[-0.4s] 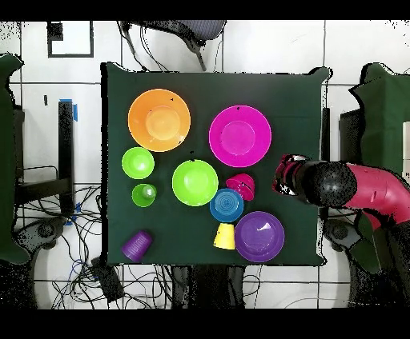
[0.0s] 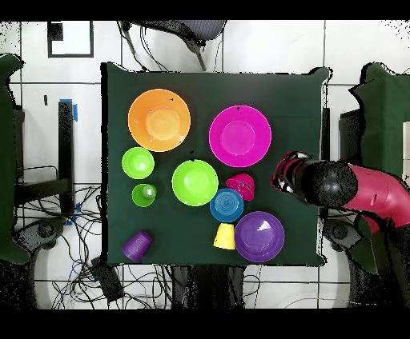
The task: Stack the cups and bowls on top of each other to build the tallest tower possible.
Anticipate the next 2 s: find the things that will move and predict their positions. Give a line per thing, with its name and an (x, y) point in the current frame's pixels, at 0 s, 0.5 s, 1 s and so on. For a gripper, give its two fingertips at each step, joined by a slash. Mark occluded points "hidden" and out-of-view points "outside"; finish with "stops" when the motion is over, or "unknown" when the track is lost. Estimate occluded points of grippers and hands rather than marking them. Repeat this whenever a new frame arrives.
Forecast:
gripper: (278, 176)/(285, 164) (266, 166)/(277, 156) (268, 160)/(280, 153) (273, 160)/(285, 153) (266, 164)/(278, 157)

